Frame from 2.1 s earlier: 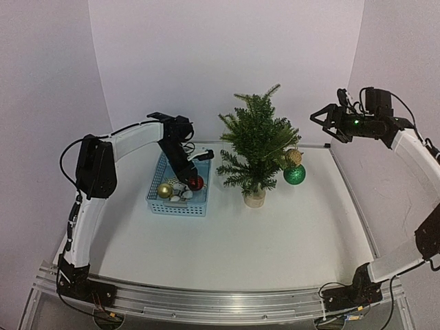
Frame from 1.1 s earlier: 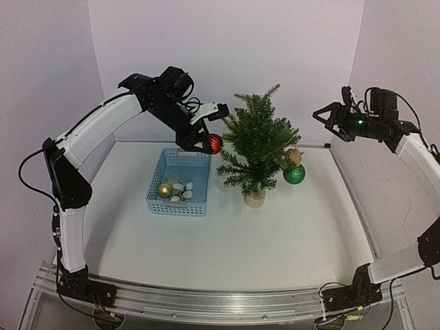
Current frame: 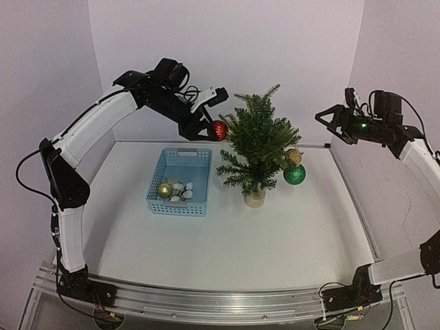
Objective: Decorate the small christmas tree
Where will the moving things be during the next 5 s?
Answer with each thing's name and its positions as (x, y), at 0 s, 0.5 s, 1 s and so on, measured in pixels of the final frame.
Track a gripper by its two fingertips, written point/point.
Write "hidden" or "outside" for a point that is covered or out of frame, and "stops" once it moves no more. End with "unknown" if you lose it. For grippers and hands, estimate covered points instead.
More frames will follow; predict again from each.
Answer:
red ribbed bauble: (218, 131) (217, 115) (214, 106) (210, 105) (206, 112) (203, 117) (202, 123) (207, 128) (213, 130) (217, 129) (220, 131)
robot's left gripper: (214, 127)/(217, 138) (210, 95)/(216, 106) (203, 94)/(209, 104) (206, 105)/(212, 115) (201, 110)/(208, 119) (196, 112)/(203, 121) (197, 122)/(202, 131) (202, 128)/(208, 137) (204, 126)/(210, 136) (212, 127)/(218, 137) (211, 127)/(219, 140)

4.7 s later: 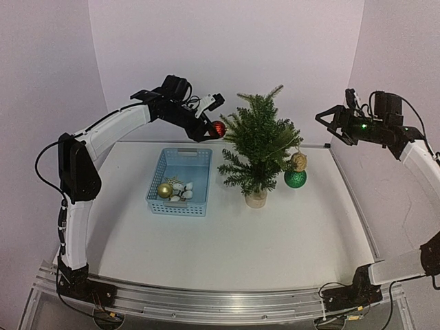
smooth gold bauble: (164, 190) (164, 190) (164, 190) (164, 190) (164, 190) (164, 190) (164, 189) (163, 189) (168, 168) (179, 135) (189, 119)
robot's left gripper: (212, 127)/(218, 137) (210, 127)/(219, 141) (200, 127)/(210, 143) (164, 146)/(166, 164) (170, 179)/(162, 195) (167, 183)/(159, 196) (166, 181)/(158, 194) (167, 184)/(160, 194) (173, 162)/(169, 173) (181, 132)/(182, 142) (191, 116)/(192, 116)
robot's right gripper: (317, 118)/(328, 128) (317, 118)/(328, 128) (317, 115)/(328, 126) (315, 117)/(325, 128) (317, 117)/(327, 128) (318, 117)/(328, 128) (317, 118)/(328, 129) (317, 118)/(328, 129) (317, 118)/(328, 129) (317, 113)/(326, 124) (290, 102)/(296, 106)

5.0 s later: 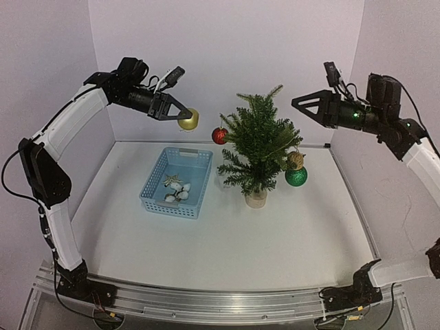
smooth gold bauble: (188, 119) (200, 124) (208, 128) (211, 129) (211, 129) (218, 128) (255, 135) (277, 186) (284, 176) (285, 173) (286, 170)
robot's left gripper: (190, 116)/(191, 116) (205, 121)/(203, 119) (214, 126)/(212, 123) (215, 127)/(213, 124) (215, 127)/(213, 124) (214, 117)/(212, 115) (202, 103)/(204, 107) (203, 115)/(205, 123) (202, 134)/(206, 141) (202, 142)/(205, 149) (202, 142)/(205, 150)
robot's right gripper: (294, 102)/(301, 108) (225, 134)/(234, 114) (207, 143)/(217, 116) (204, 138)/(212, 117) (204, 135)/(211, 120) (209, 133)/(217, 119) (249, 134)/(258, 131) (269, 181)/(278, 184) (280, 170)/(286, 174) (281, 163)/(288, 167) (281, 158)/(289, 163)

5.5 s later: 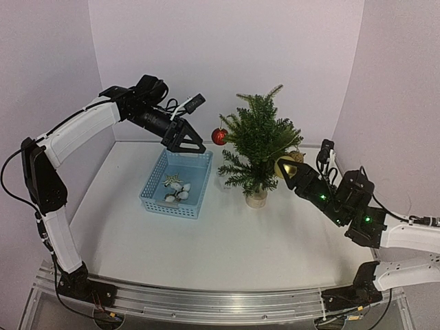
red ribbed bauble: (220, 137) (219, 138) (217, 140) (216, 143) (216, 143) (214, 144) (215, 145) (214, 147) (214, 150) stops
smooth gold bauble: (286, 168) (289, 170) (294, 170) (301, 170) (304, 172) (305, 169) (306, 169) (308, 174) (306, 173) (311, 166) (311, 163)
brown twine ball ornament: (295, 160) (295, 159) (296, 157) (296, 155) (296, 155) (295, 154) stops
clear battery box: (225, 182) (224, 183) (224, 185) (224, 186) (223, 187) (224, 188) (224, 189) (225, 190) (224, 193) (225, 194) (227, 196)
robot's left gripper: (202, 142)/(205, 151) (211, 135)/(210, 147) (228, 122)/(227, 136) (233, 81)/(242, 95) (256, 93)/(265, 105) (258, 91)/(264, 99) (259, 96)/(263, 100) (260, 98)/(262, 100) stops
robot's right gripper: (281, 161)/(288, 166) (286, 164)/(292, 170) (292, 161)/(298, 169) (297, 162)/(303, 170) (300, 165)/(306, 173) (300, 161)/(307, 169) (306, 161)/(312, 170) (305, 166)/(309, 176) (304, 164)/(308, 173) (310, 157)/(314, 167) (306, 158)/(311, 167)

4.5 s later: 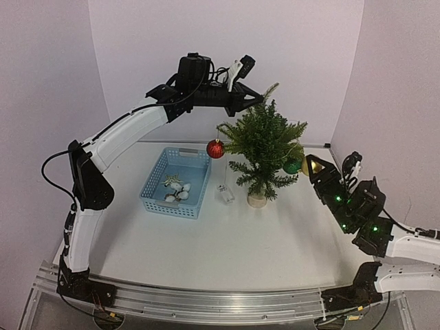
smooth gold bauble: (311, 166) (311, 163) (312, 160) (314, 164) (316, 169) (315, 167) (322, 165) (320, 154) (317, 151) (312, 166) (319, 160)
robot's right gripper: (310, 157)/(314, 167) (306, 157)/(311, 167) (311, 151)/(315, 160) (309, 159)/(314, 167) (315, 161)/(320, 170) (313, 159)/(317, 168) (321, 156)/(323, 165) (318, 147)/(319, 155) (316, 146)/(316, 155) (312, 159)/(314, 168) (320, 151)/(320, 159)

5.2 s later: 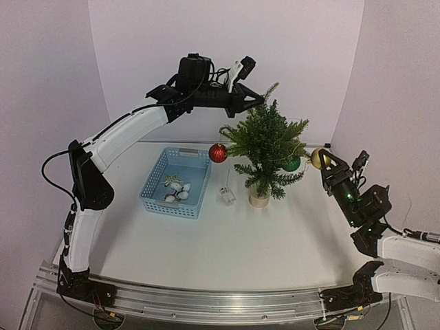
smooth gold bauble: (321, 158) (329, 164) (327, 165) (327, 150) (327, 147) (327, 151) (327, 149) (329, 151) (329, 155) (327, 157) (325, 153)
robot's right gripper: (322, 151)/(322, 159) (331, 157)/(329, 166) (330, 158)/(327, 166) (329, 135)/(325, 143) (333, 145)/(330, 152) (326, 139)/(324, 147) (329, 142)/(327, 150) (331, 143)/(329, 151) (330, 148)/(329, 156) (326, 147)/(326, 155) (325, 145)/(325, 153)

